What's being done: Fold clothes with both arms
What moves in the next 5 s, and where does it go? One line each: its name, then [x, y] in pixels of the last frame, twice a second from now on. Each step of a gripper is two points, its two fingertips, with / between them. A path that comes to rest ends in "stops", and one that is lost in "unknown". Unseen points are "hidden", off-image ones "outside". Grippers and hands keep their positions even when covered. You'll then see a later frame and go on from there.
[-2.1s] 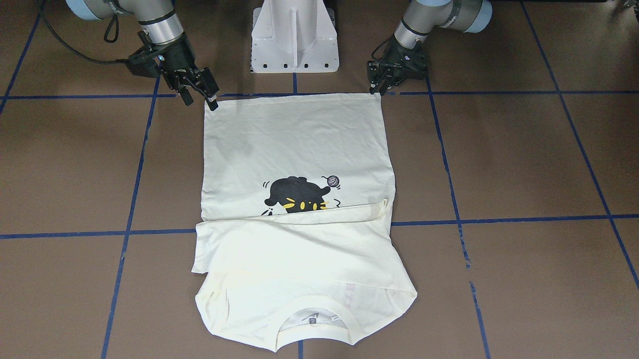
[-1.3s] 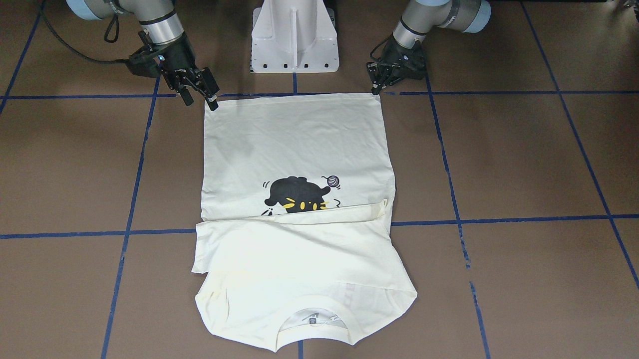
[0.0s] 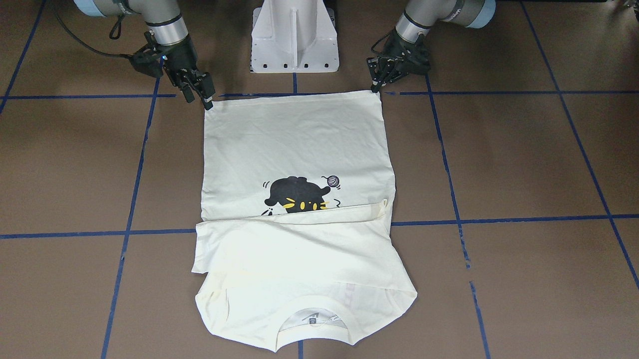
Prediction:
white T-shirt with cat print: [301, 221] [301, 221] [301, 221] [301, 221] [301, 221] [299, 207] [297, 192] [296, 181] [301, 189] [305, 198] [309, 205]
robot's left gripper: [373, 92]/[373, 92] [374, 94]/[374, 94] [374, 93]/[374, 93] [374, 93]/[374, 93] [374, 93]/[374, 93] [373, 93]/[373, 93] [371, 83]/[371, 83] [377, 22]/[376, 21] [384, 22]/[384, 21] [392, 90]/[392, 90] [409, 159]/[409, 159]
robot's right gripper: [209, 109]/[192, 102] [209, 106]/[191, 98] [211, 105]/[197, 99] [215, 104]/[203, 100] [214, 103]/[205, 100] [209, 104]/[208, 104] [204, 102]/[204, 102] [187, 47]/[187, 46] [198, 55]/[198, 55] [190, 130]/[190, 129] [199, 204]/[199, 204]

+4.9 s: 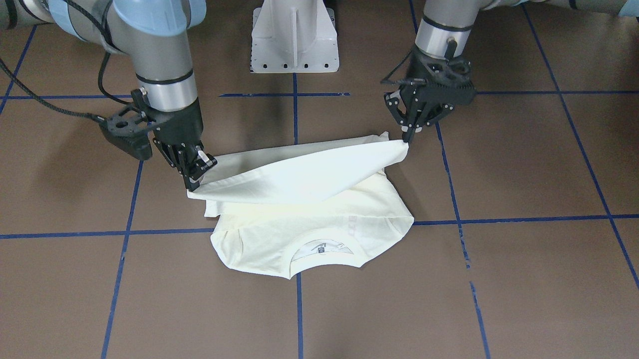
white T-shirt with cat print: [309, 204] [309, 205] [309, 205] [309, 206] [309, 207] [309, 207] [309, 207] [309, 207] [309, 207] [309, 207] [320, 211]
robot's left gripper: [406, 138]/[405, 138] [413, 204]/[413, 204] [418, 229]/[418, 229] [417, 230]/[417, 230] [428, 209]/[405, 205] [430, 163]/[397, 154] [401, 148]/[380, 144] [394, 146]/[377, 141] [393, 145]/[376, 141] [390, 146]/[381, 143] [387, 144]/[386, 144]
robot's right gripper: [193, 186]/[193, 186] [208, 238]/[208, 238] [209, 245]/[209, 245] [208, 245]/[202, 242] [215, 246]/[187, 233] [216, 241]/[182, 226] stops

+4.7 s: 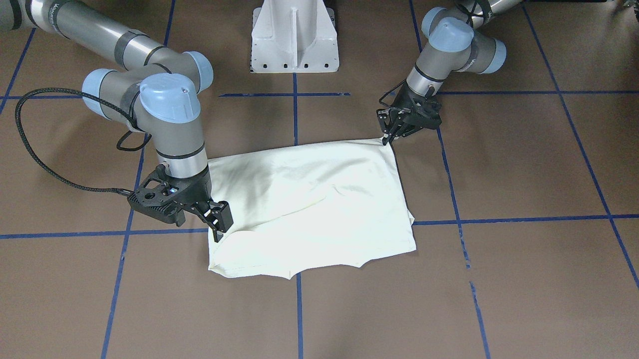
white T-shirt with cat print: [309, 207] [328, 214] [346, 225] [360, 250] [368, 261] [372, 263] [376, 265] [376, 265] [376, 265] [376, 265] [362, 261]
robot's left gripper: [386, 145]/[384, 144] [395, 149]/[394, 149] [456, 209]/[455, 209] [469, 286]/[469, 286] [474, 328]/[470, 327] [501, 312]/[465, 305] [507, 301]/[464, 291] [508, 299]/[466, 288] [509, 296]/[466, 286] stops
robot's right gripper: [218, 239]/[183, 225] [218, 238]/[183, 225] [222, 237]/[187, 223] [223, 236]/[188, 222] [227, 234]/[192, 220] [252, 244]/[218, 229] [291, 252]/[264, 240] [301, 244]/[277, 235] [300, 242]/[278, 233] [299, 240]/[286, 235] [295, 237]/[295, 237]

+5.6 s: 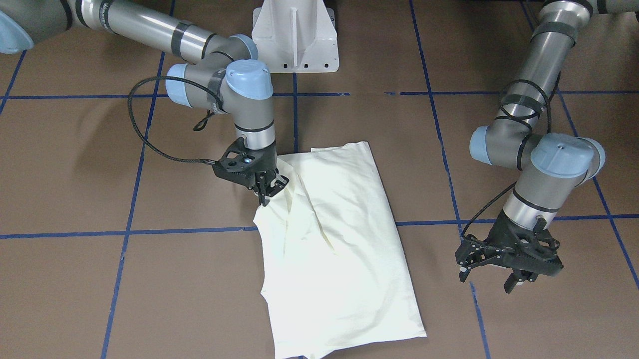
white T-shirt with cat print: [334, 252] [306, 236] [302, 233] stops
robot's left gripper: [504, 291]/[462, 280] [502, 290]/[460, 279] [499, 289]/[458, 278] [499, 289]/[457, 277] [498, 288]/[456, 277] [497, 288]/[456, 276] [497, 287]/[456, 276] [496, 287]/[455, 275] [492, 285]/[451, 273] [490, 285]/[449, 272] [450, 246]/[414, 233]
robot's right gripper: [266, 205]/[265, 205] [238, 178]/[236, 178] [257, 167]/[229, 163] [280, 167]/[252, 163] [278, 172]/[259, 169] [271, 172]/[271, 172] [271, 173]/[271, 173] [262, 181]/[262, 181] [235, 187]/[235, 187] [232, 180]/[223, 178] [242, 170]/[212, 167]

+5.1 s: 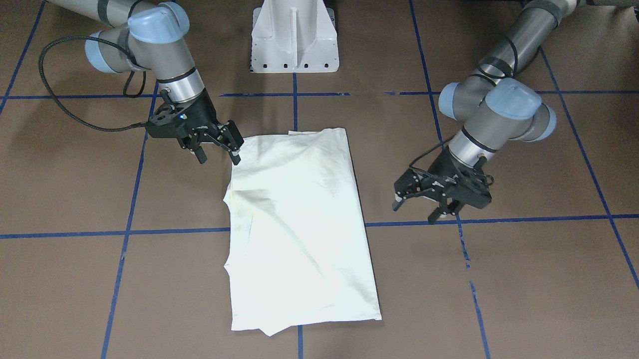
robot's left gripper: [430, 225]/[396, 212] [368, 155]/[347, 149] [352, 141]/[337, 138] [351, 138]/[336, 135] [349, 136]/[334, 133] [346, 135]/[331, 132] [343, 131]/[329, 129] stops
robot's right gripper: [237, 164]/[206, 163] [218, 152]/[190, 151] stops

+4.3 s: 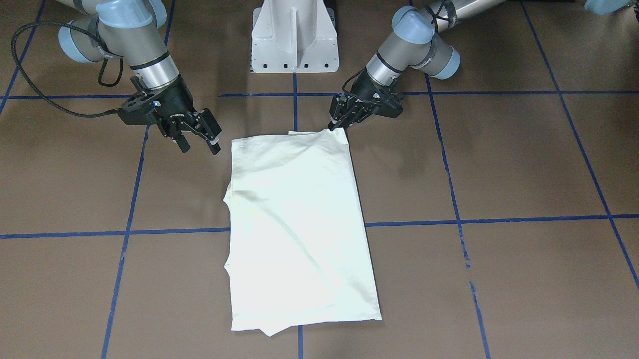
robot's right gripper: [217, 153]/[189, 152] [216, 153]/[189, 152] [216, 153]/[189, 152] [233, 152]/[208, 143] [249, 143]/[231, 130] [260, 140]/[243, 127] [265, 146]/[248, 132] [266, 148]/[249, 134] [268, 152]/[252, 138] [270, 154]/[256, 142] [265, 153]/[257, 146]

